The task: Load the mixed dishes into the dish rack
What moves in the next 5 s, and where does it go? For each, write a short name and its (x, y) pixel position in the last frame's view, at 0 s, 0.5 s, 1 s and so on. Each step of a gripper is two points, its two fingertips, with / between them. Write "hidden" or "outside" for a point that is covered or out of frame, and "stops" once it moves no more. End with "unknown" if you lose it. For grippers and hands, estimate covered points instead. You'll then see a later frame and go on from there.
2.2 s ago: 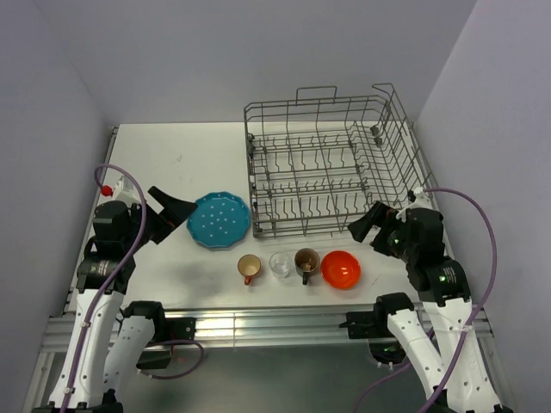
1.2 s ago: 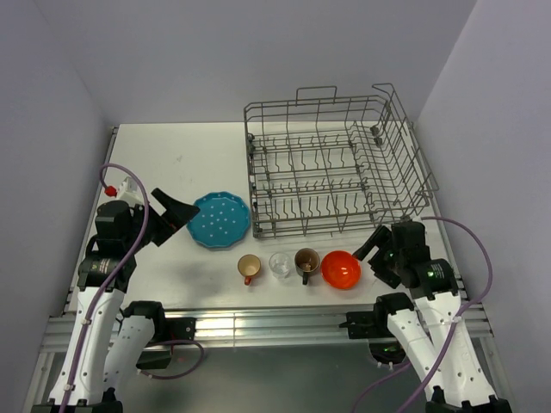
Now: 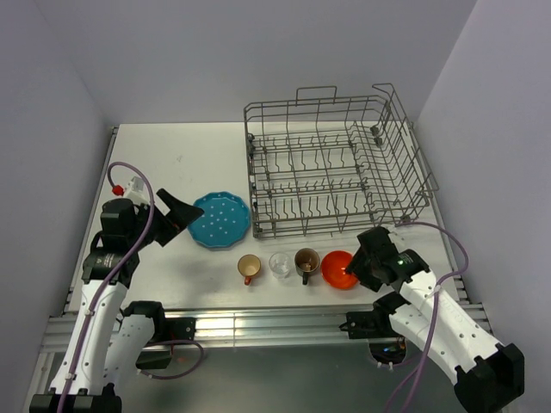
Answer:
orange bowl: (341, 269) (340, 264) (339, 258) (326, 238) (311, 222) (304, 215) (301, 215) (301, 215) (301, 215) (298, 206) (304, 194)
robot's left gripper: (185, 225)/(201, 210) (188, 226)/(204, 211) (188, 213)/(204, 203) (221, 198)/(240, 194) (241, 206)/(262, 205) (261, 217)/(282, 218) (271, 220)/(288, 220) (282, 217)/(287, 217) (285, 216)/(289, 216) (281, 204)/(282, 204) (299, 197)/(300, 197)
robot's right gripper: (347, 272)/(361, 283) (352, 275)/(353, 276) (354, 267)/(355, 268) (347, 246)/(348, 246) (330, 222)/(332, 222) (325, 214)/(326, 214) (321, 215)/(322, 215) (320, 215)/(322, 215) (318, 213)/(327, 213) (312, 204)/(346, 204) (303, 195)/(332, 193)

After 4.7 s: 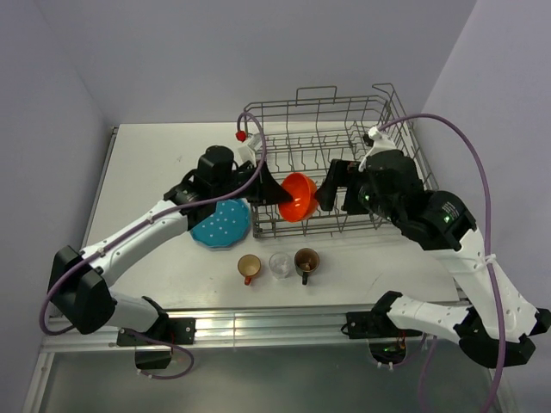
orange bowl: (299, 197) (309, 192) (316, 187) (324, 183) (337, 176) (351, 162) (363, 150) (376, 145) (380, 149) (380, 153) hidden
robot's left gripper: (291, 198)/(292, 198) (303, 194)/(304, 194) (309, 191)/(310, 191) (323, 182)/(326, 182) (323, 178)/(329, 175) (313, 173)/(321, 170) (285, 184)/(297, 182) (265, 189)/(277, 190) (262, 197)/(272, 200) (262, 201)/(272, 203) (261, 201)/(271, 204)
robot's right gripper: (315, 194)/(347, 195) (301, 197)/(329, 194) (307, 193)/(328, 191) (318, 184)/(341, 184) (328, 177)/(351, 179) (342, 167)/(366, 170) (359, 140)/(383, 141) (365, 150)/(385, 146) (372, 151)/(390, 146) (371, 157)/(388, 152) (372, 161)/(391, 155)

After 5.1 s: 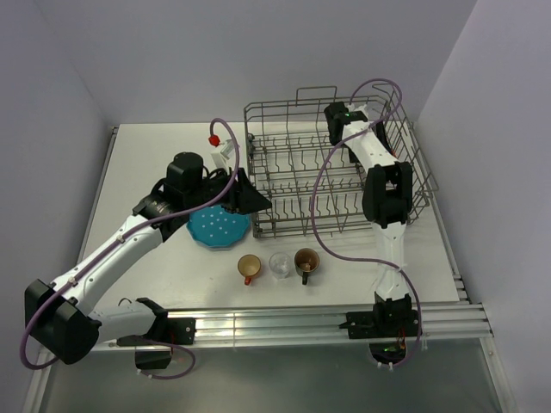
clear drinking glass: (281, 265) (281, 265) (281, 265) hidden hidden (281, 265) (280, 267) (279, 271) (278, 275) (279, 282) (280, 285)
robot's left gripper: (261, 201)/(271, 204) (256, 204)/(268, 206) (257, 222)/(270, 224) (286, 270)/(297, 273) (284, 271)/(296, 273) (270, 264)/(284, 266) (262, 253)/(274, 254) (265, 254)/(273, 254) (273, 252)/(279, 253) (270, 263)/(278, 263) (274, 266)/(281, 267)
robot's right gripper: (372, 161)/(393, 154) (361, 160)/(384, 153) (344, 149)/(373, 148) (345, 199)/(379, 206) (350, 217)/(383, 224) (351, 220)/(383, 227) stops

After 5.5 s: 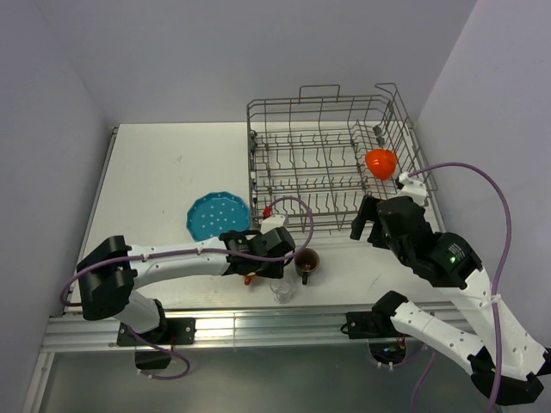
clear drinking glass: (282, 289) (282, 290) (281, 290) (281, 289) (280, 271) (279, 255) (280, 250) (289, 249) (291, 248) (296, 225) (302, 196)
robot's left gripper: (275, 270)/(282, 271) (274, 275)/(284, 277) (268, 283)/(280, 285) (272, 288)/(272, 288) (271, 270)/(271, 270) (267, 251)/(267, 251) (266, 242)/(266, 243) (280, 243)/(280, 243) (283, 241)/(283, 241) (264, 237)/(272, 244) (221, 231)/(242, 225)
robot's right gripper: (353, 223)/(386, 230) (354, 224)/(387, 231) (354, 225)/(387, 232) (351, 229)/(383, 235) (325, 235)/(352, 237) (295, 246)/(305, 241) (303, 256)/(296, 248) (304, 253)/(294, 246) (301, 249)/(295, 245) (296, 241)/(294, 237) (322, 179)/(337, 183)

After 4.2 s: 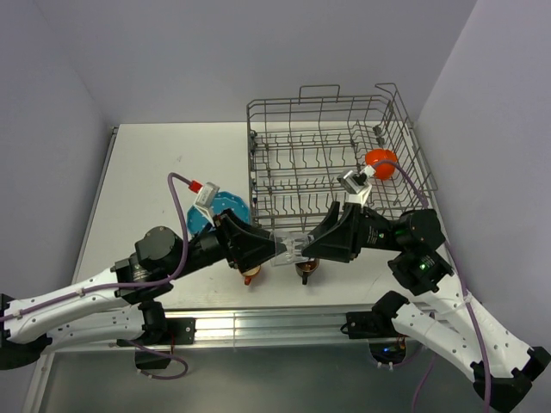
clear drinking glass: (291, 248) (299, 209) hidden hidden (378, 185) (372, 195) (369, 198) (368, 199) (368, 199) hidden hidden
dark brown mug: (307, 263) (307, 263) (307, 263) (307, 263) (307, 263) (307, 263) (307, 263) (307, 263) (306, 263) (306, 262) (306, 250)
robot's left gripper: (281, 237)/(285, 245) (233, 232)/(243, 232) (238, 236)/(265, 233) (253, 238)/(282, 240) (254, 235)/(283, 238) (258, 239)/(287, 242) (261, 243)/(290, 247) (267, 252)/(296, 256) (278, 255)/(301, 258) (297, 260)/(298, 260) (302, 246)/(303, 246)
robot's right gripper: (300, 248)/(294, 244) (296, 222)/(300, 220) (347, 171)/(366, 177) (380, 172)/(398, 176) (373, 181)/(391, 185) (366, 191)/(382, 195) (364, 196)/(381, 200) (362, 195)/(385, 200) (350, 187)/(375, 190) (362, 194)/(388, 199) (330, 222)/(351, 222)

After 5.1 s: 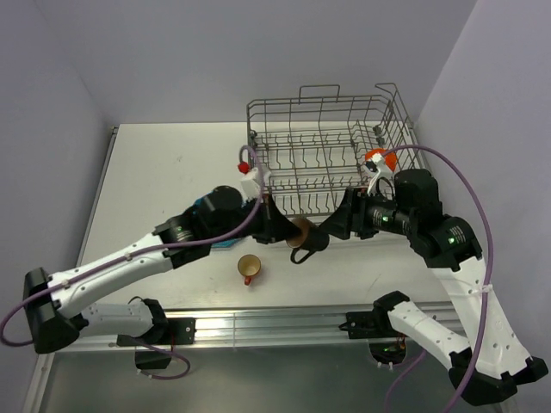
dark brown mug: (307, 237) (297, 233) (292, 230) (290, 229) (289, 229) (290, 227) (288, 228) (287, 228) (302, 205) (320, 180) (333, 178)
robot's left gripper: (299, 230)/(300, 231) (287, 228)/(288, 228) (285, 221)/(285, 221) (286, 221)/(286, 221) (286, 220)/(286, 220) (286, 219)/(286, 219) (286, 218)/(284, 218) (277, 222)/(277, 224) (222, 213)/(242, 204) (219, 231)/(244, 221) (218, 237)/(244, 227)
robot's right gripper: (319, 226)/(336, 224) (307, 228)/(312, 223) (309, 232)/(308, 224) (312, 230)/(307, 222) (310, 230)/(306, 222) (303, 229)/(300, 222) (299, 225)/(297, 220) (297, 225)/(297, 220) (299, 203)/(305, 201) (317, 161)/(337, 165) (328, 171)/(348, 173)

